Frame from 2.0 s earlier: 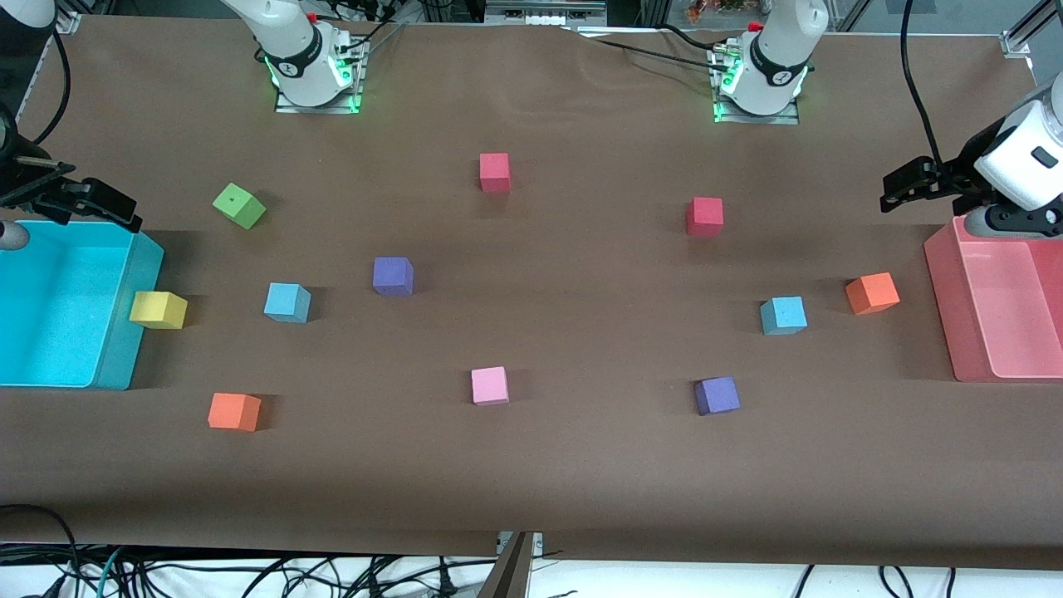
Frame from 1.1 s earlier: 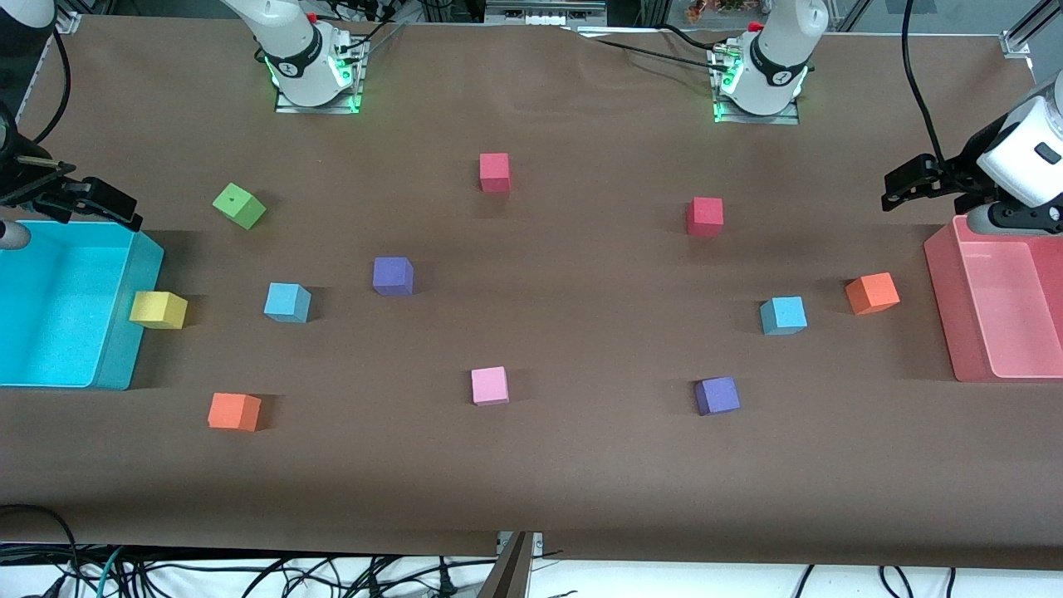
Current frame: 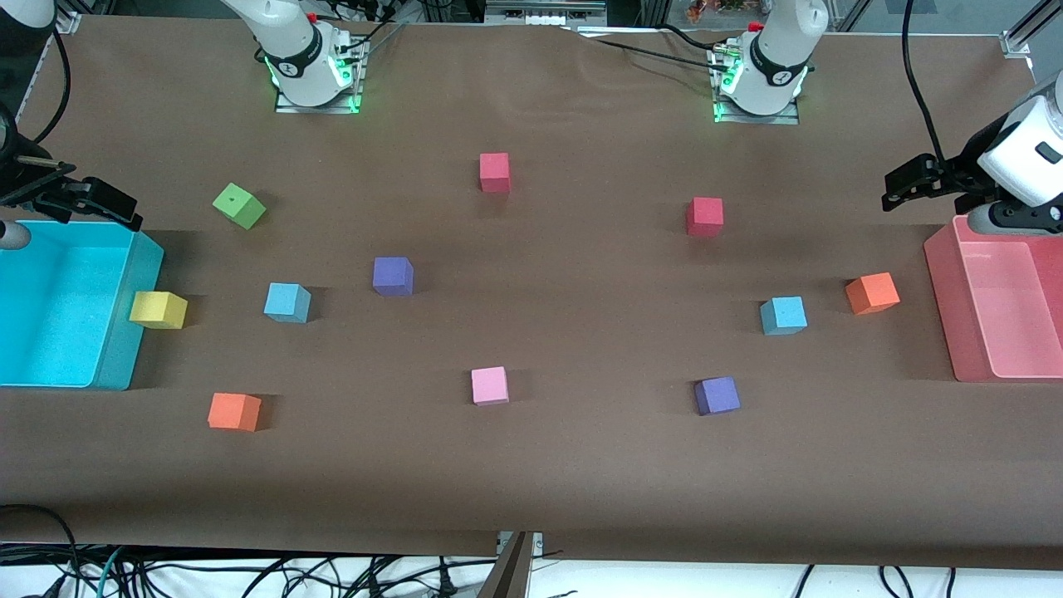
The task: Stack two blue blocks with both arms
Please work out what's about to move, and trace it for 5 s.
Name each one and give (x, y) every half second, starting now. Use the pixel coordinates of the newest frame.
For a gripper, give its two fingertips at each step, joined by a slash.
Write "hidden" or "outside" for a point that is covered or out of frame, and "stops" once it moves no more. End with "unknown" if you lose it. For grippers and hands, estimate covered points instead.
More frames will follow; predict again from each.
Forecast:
robot's right gripper: (72, 217)/(136, 225) (72, 217)/(136, 225) (72, 217)/(136, 225) (72, 217)/(136, 225) (72, 217)/(136, 225) (72, 217)/(136, 225) (73, 217)/(137, 225) (105, 240)/(168, 245) (181, 293)/(237, 294) (235, 313)/(284, 316) (253, 307)/(299, 309)

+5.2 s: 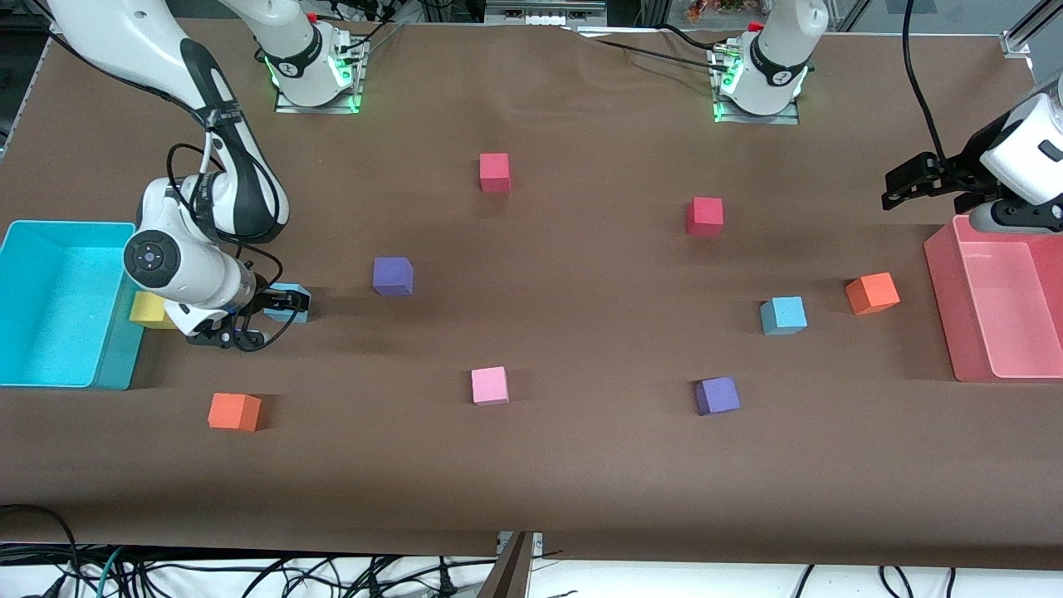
light blue block: (287, 302) (287, 302) (290, 302) (316, 295) (341, 287) hidden hidden hidden hidden hidden hidden
robot's left gripper: (887, 202)/(954, 205) (887, 203)/(954, 205) (886, 203)/(953, 206) (883, 205)/(949, 208) (878, 204)/(944, 208) (878, 203)/(945, 207) (881, 204)/(948, 206) (884, 204)/(950, 206) (884, 205)/(950, 207) (878, 219)/(943, 221) (858, 274)/(918, 274)
robot's right gripper: (254, 305)/(299, 308) (255, 305)/(298, 308) (260, 305)/(302, 309) (269, 309)/(296, 311) (309, 296)/(336, 297) (454, 259)/(481, 261) (525, 260)/(550, 262) (544, 256)/(567, 256) (542, 265)/(565, 265) (532, 265)/(574, 265) (530, 275)/(574, 272)

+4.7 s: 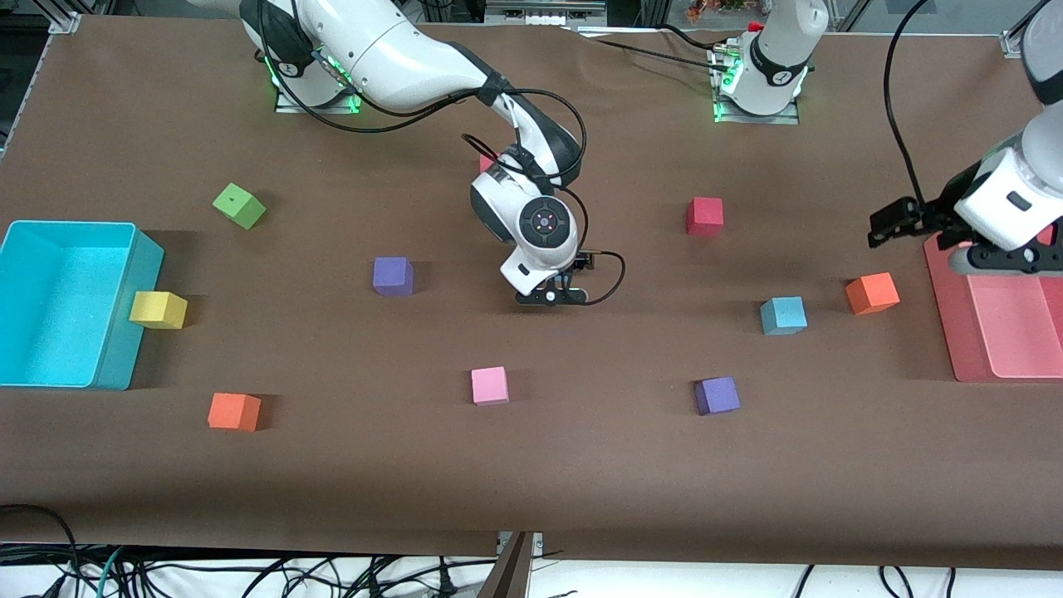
light blue block: (782, 316) (782, 316) (782, 316) (782, 316) (782, 316) (776, 311) (760, 298) (709, 280) (609, 254) (556, 242) (556, 244)
robot's left gripper: (873, 242)/(937, 244) (847, 278)/(905, 278) (824, 276)/(878, 279) (789, 302)/(837, 305) (771, 319)/(814, 320) (762, 315)/(800, 317) (769, 311)/(796, 314) (684, 265)/(714, 269) (570, 230)/(599, 230) (544, 246)/(570, 244) (545, 246)/(570, 244)
robot's right gripper: (533, 267)/(576, 268) (520, 274)/(565, 268) (502, 286)/(543, 262) (499, 290)/(532, 258) (492, 286)/(517, 250) (480, 287)/(493, 244) (501, 286)/(508, 242) (511, 283)/(516, 239) stops

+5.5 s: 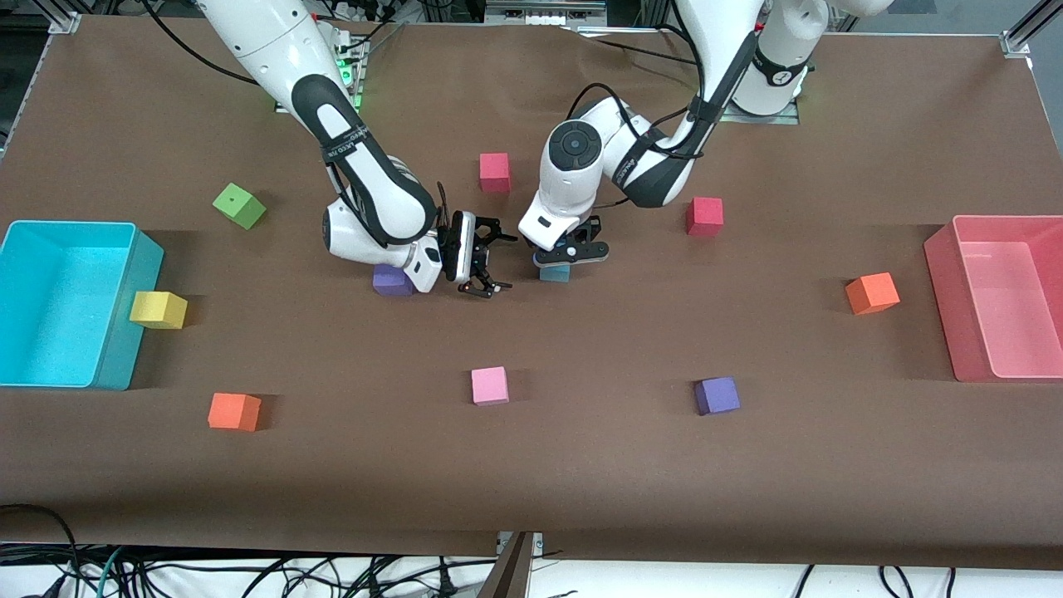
robot's left gripper: (544, 247)/(570, 244) (538, 247)/(569, 244) (535, 259)/(580, 253) (640, 282)/(690, 270) (790, 232)/(848, 229) (843, 203)/(903, 199) (862, 202)/(926, 197) (851, 214)/(914, 209) (845, 220)/(909, 216) stops
robot's right gripper: (510, 284)/(514, 241) (509, 284)/(514, 242) (509, 284)/(514, 242) (509, 284)/(514, 242) (508, 286)/(513, 243) (489, 286)/(500, 243) (416, 278)/(440, 237) (298, 275)/(343, 248) (175, 268)/(235, 255) (63, 206)/(131, 210) (52, 171)/(122, 176)

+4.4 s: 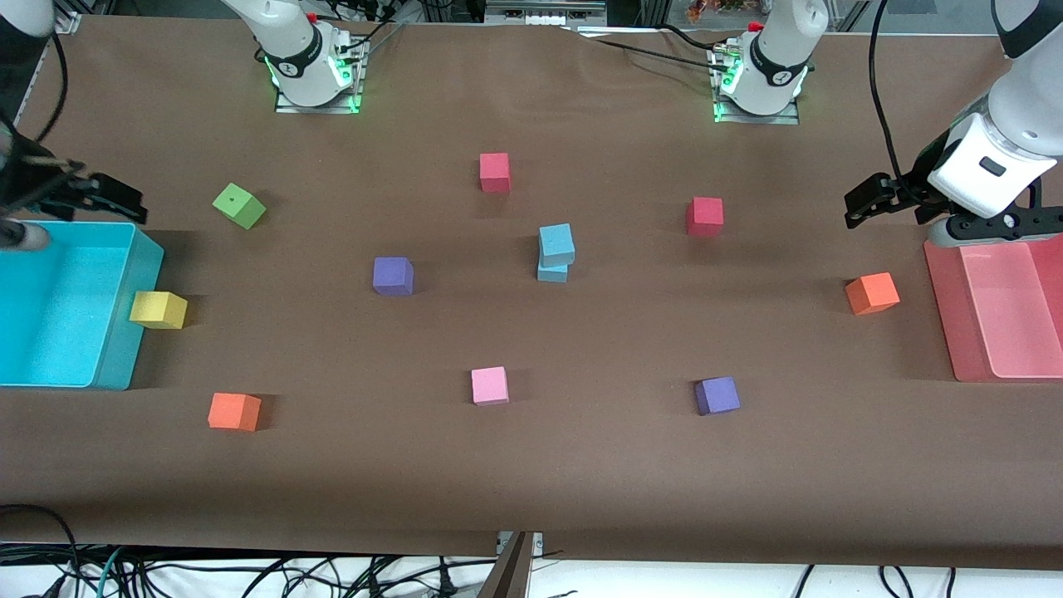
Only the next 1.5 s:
robot's right gripper: (77, 217)/(143, 219) (53, 170)/(122, 174) (50, 178)/(120, 182) (45, 194)/(116, 198)

